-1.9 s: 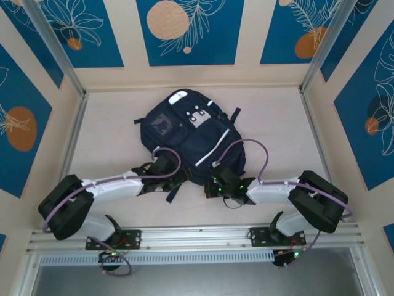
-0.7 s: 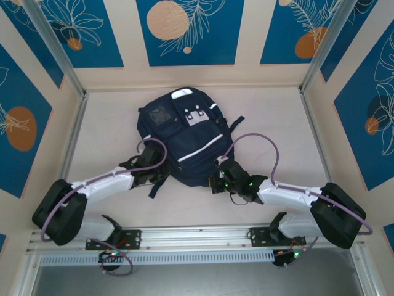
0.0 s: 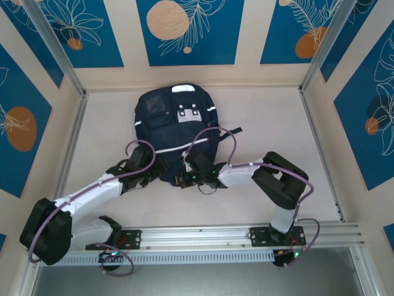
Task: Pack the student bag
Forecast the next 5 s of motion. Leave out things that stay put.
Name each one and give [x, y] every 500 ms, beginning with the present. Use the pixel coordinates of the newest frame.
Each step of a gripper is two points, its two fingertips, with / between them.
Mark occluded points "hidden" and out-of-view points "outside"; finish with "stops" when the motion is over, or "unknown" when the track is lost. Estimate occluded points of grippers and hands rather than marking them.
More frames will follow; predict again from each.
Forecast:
navy blue backpack: [177, 132] [178, 138] [178, 145] [181, 149] [189, 148] [198, 146] [199, 145] [198, 144] [199, 144] [203, 146] [207, 149]
robot's left gripper: [152, 175]/[165, 167] [165, 172]/[166, 172] [165, 176]/[166, 176] [154, 185]/[154, 185] [146, 178]/[154, 175] [154, 176]/[169, 168] [169, 183]/[179, 177] [170, 172]/[170, 172] [169, 171]/[169, 171] [173, 174]/[173, 174] [192, 187]/[195, 186]
robot's right gripper: [178, 180]/[178, 180] [181, 182]/[181, 182] [198, 181]/[199, 181] [218, 180]/[218, 180] [216, 189]/[217, 189] [193, 197]/[194, 196] [193, 196]/[193, 196] [207, 187]/[207, 187] [222, 177]/[222, 177] [229, 167]/[241, 171] [240, 166]/[254, 171]

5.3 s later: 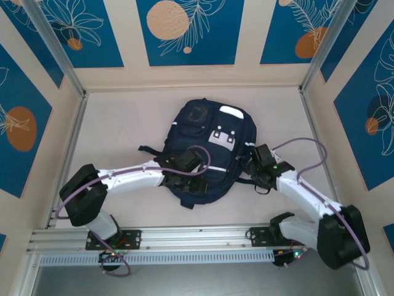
navy blue backpack: [209, 150] [209, 150] [209, 150] [205, 149] [200, 147] stops
robot's left gripper: [199, 190]/[204, 190] [204, 191]/[214, 194] [202, 183]/[219, 192] [160, 157]/[180, 167] [144, 154]/[167, 164] [136, 132]/[161, 142] [114, 124]/[140, 131] [111, 143]/[133, 143] [117, 147]/[138, 147] [122, 141]/[142, 143] [123, 140]/[143, 143]
robot's right gripper: [251, 169]/[262, 177] [246, 166]/[255, 173] [243, 164]/[255, 172] [250, 153]/[262, 162] [240, 133]/[255, 141] [244, 133]/[267, 131] [247, 132]/[272, 123] [249, 133]/[272, 130] [256, 142]/[277, 143] [253, 143]/[273, 143] [244, 139]/[262, 134]

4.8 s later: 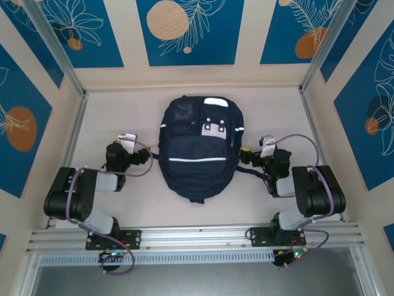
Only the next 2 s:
robot's right gripper: [244, 147]/[262, 143] [248, 135]/[267, 133] stops

